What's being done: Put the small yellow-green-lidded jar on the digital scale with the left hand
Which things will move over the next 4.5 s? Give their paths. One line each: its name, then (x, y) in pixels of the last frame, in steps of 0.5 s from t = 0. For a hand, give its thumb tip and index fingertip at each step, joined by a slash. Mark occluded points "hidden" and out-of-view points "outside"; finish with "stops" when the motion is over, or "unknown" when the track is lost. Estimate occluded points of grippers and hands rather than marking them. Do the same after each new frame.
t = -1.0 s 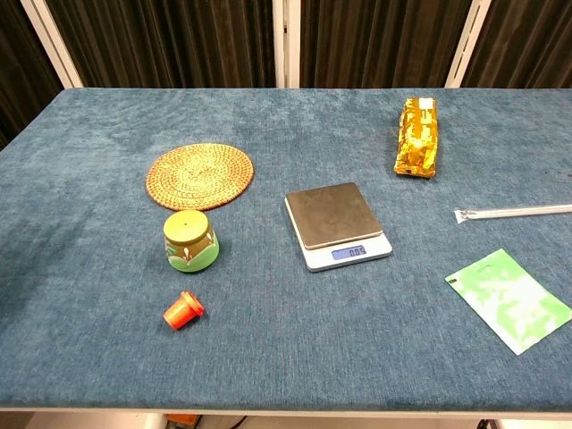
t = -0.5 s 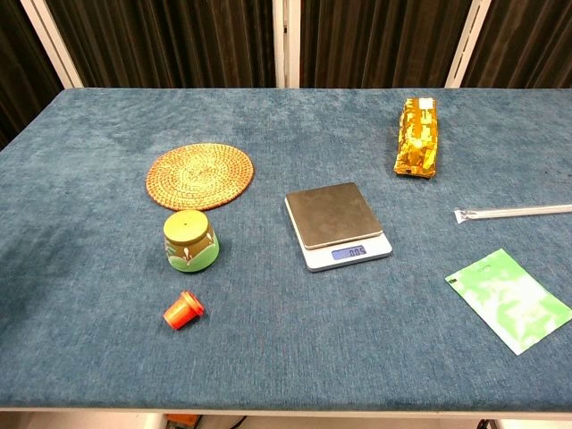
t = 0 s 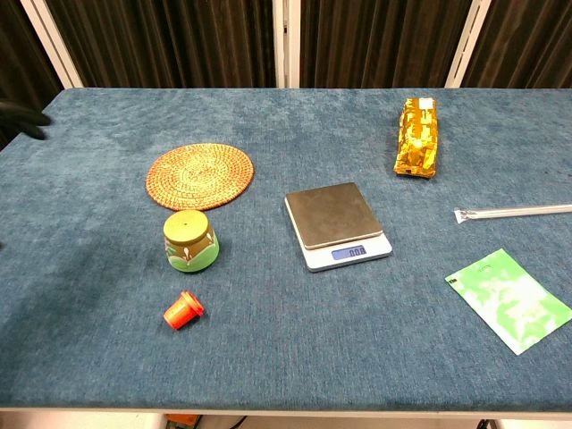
small yellow-green lidded jar: (191, 241) (191, 241) (191, 241) (191, 241) (196, 232) (284, 199) (323, 194) (339, 197) (348, 196) (349, 196)
left robot hand: (1, 245)/(50, 122) (114, 259)/(173, 148) (196, 282)/(259, 193) (181, 283)/(237, 211) (201, 262)/(224, 217) (290, 228)/(313, 187) (327, 222)/(350, 185) (330, 217)/(393, 157) (333, 206)/(397, 127) outside

